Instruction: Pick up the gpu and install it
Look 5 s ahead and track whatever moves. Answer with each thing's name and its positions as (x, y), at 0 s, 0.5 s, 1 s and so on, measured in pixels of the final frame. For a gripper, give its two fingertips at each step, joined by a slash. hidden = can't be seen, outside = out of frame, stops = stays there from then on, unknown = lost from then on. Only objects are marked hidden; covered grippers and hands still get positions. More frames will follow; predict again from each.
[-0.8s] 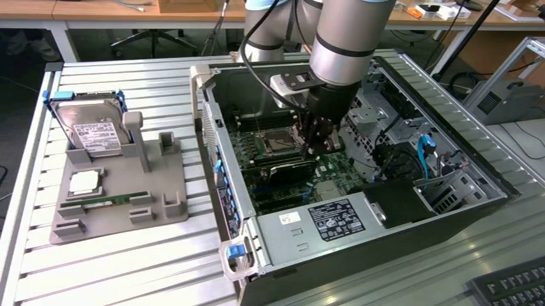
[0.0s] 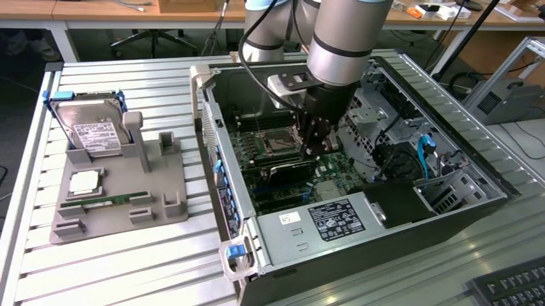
gripper: (305, 155)/(305, 155) (295, 156)/(295, 156) (285, 158)/(285, 158) (280, 159)/(280, 159) (273, 161)/(273, 161) (269, 162)/(269, 163) (267, 163)/(268, 163) stops

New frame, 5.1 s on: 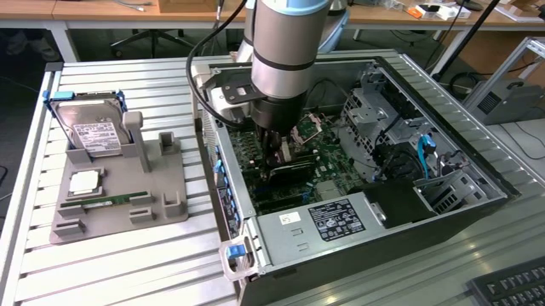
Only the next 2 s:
gripper: (265, 165)/(265, 166) (265, 165)/(265, 166) (266, 161)/(266, 161) (271, 160)/(271, 160) (282, 159)/(282, 159)

